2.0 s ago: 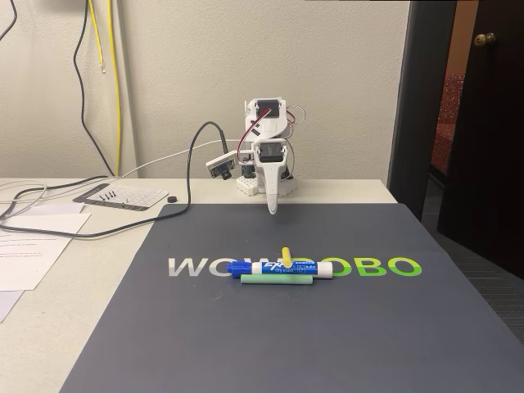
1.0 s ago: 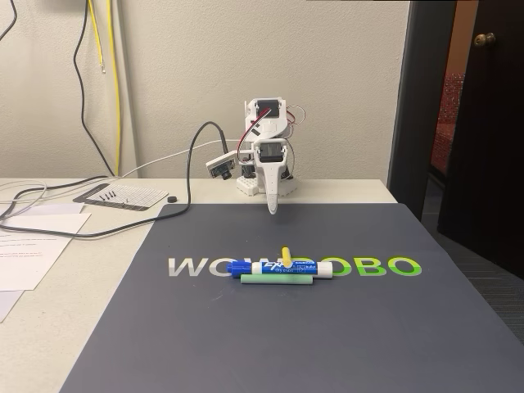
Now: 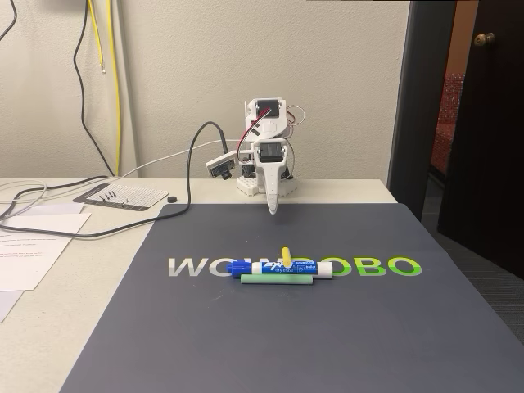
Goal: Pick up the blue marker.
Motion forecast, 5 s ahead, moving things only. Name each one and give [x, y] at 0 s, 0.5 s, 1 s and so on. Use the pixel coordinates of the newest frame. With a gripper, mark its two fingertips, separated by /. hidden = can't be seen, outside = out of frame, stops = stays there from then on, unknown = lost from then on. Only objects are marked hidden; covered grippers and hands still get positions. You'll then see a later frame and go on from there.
gripper: [273, 213]/[273, 213] [272, 213]/[272, 213] [272, 212]/[272, 211] [271, 172]/[271, 172] [268, 161]/[268, 161] [267, 184]/[267, 184] [264, 201]/[264, 201] [261, 220]/[261, 220] [261, 229]/[262, 231] [269, 231]/[270, 234] [260, 247]/[261, 252]

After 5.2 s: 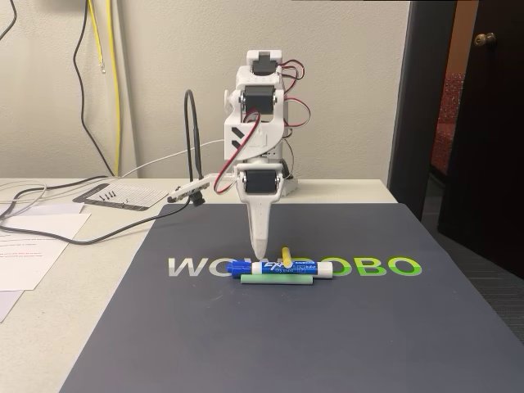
blue Expo marker: [280, 269] [280, 269] [280, 269] [280, 270] [280, 271] [281, 272] [281, 269] [281, 264] [281, 232] [282, 182] [285, 152]
green chalk stick: [277, 279] [277, 279] [277, 279] [277, 282] [277, 286] [277, 291] stops
yellow chalk stick: [287, 257] [287, 257] [287, 257] [286, 257] [286, 257] [286, 257] [281, 255] [274, 252] stops
gripper: [258, 253]/[259, 258] [252, 257]/[253, 262] [252, 261]/[254, 268] [256, 267]/[258, 273] [261, 265]/[261, 267] [261, 269]/[263, 273] [261, 269]/[262, 273] [261, 251]/[262, 255] [261, 243]/[261, 245] [261, 190]/[261, 190] [270, 132]/[270, 131]

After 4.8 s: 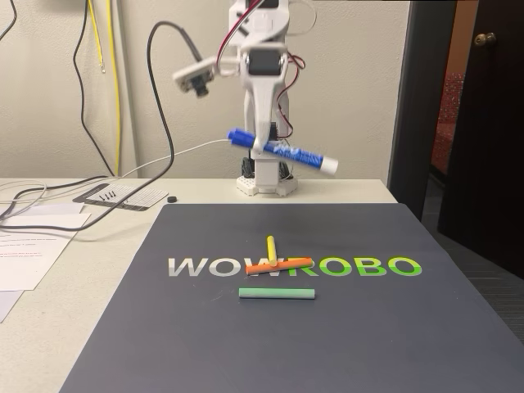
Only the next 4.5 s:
blue Expo marker: [282, 151] [290, 152] [297, 152] [297, 155] [288, 163] [280, 169] [280, 163] [280, 159] [281, 163] [282, 166]
gripper: [264, 150]/[264, 149] [274, 118]/[275, 116] [284, 127]/[284, 124] [283, 159]/[283, 157] [270, 169]/[270, 167] [264, 170]/[263, 167] [264, 166]/[263, 162] [264, 162]/[263, 158] [264, 168]/[263, 164] [266, 168]/[265, 164]

